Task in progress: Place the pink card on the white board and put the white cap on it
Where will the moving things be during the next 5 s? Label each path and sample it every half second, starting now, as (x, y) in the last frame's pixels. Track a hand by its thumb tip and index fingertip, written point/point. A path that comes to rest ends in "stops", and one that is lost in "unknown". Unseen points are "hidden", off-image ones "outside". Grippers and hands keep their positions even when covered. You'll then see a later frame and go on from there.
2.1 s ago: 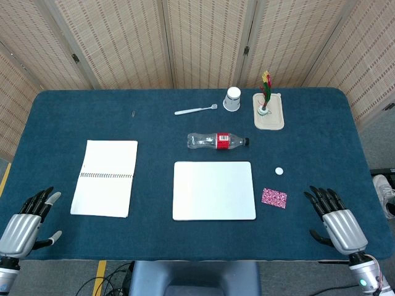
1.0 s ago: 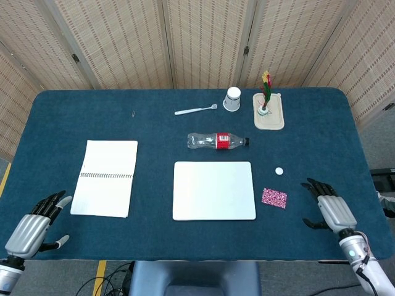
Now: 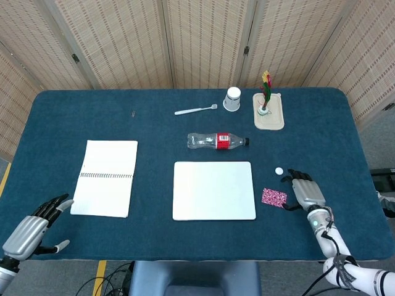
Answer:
pink patterned card: (274, 198) (274, 198) (274, 198) (274, 198) (274, 198) (274, 198) (275, 196) (267, 191) (241, 187) (230, 187) (230, 187)
left robot hand: (68, 241)/(73, 201) (67, 241)/(71, 201) (67, 240)/(71, 200) (66, 240)/(70, 201) (65, 240)/(69, 201) (64, 240)/(68, 200) (64, 240)/(68, 200) (65, 241)/(68, 201) (60, 240)/(62, 200) (56, 238)/(56, 197) (58, 237)/(58, 197)
right robot hand: (283, 205)/(281, 181) (278, 207)/(276, 183) (277, 208)/(275, 185) (276, 208)/(274, 188) (275, 208)/(274, 188) (276, 207)/(274, 188) (277, 206)/(275, 187) (271, 200)/(268, 183) (245, 195)/(241, 177) (238, 194)/(233, 170) (259, 185)/(256, 157)

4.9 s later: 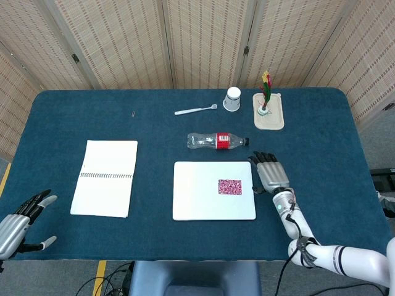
small white cap: (279, 171) (279, 171) (279, 171) (279, 171) (279, 171) (276, 171) (259, 176) (233, 184) stops
left robot hand: (56, 237)/(56, 197) (64, 237)/(66, 197) (65, 236)/(67, 196) (63, 236)/(66, 196) (63, 235)/(66, 196) (63, 234)/(65, 195) (63, 234)/(64, 195) (57, 233)/(57, 192) (55, 234)/(55, 193) (57, 234)/(58, 194) (60, 231)/(60, 193)
right robot hand: (253, 188)/(249, 158) (278, 176)/(278, 157) (280, 177)/(280, 162) (278, 178)/(278, 165) (278, 178)/(278, 166) (276, 177)/(276, 166) (259, 181)/(259, 171) (234, 189)/(231, 178) (235, 192)/(229, 167) (263, 196)/(259, 163) (301, 214)/(301, 178)

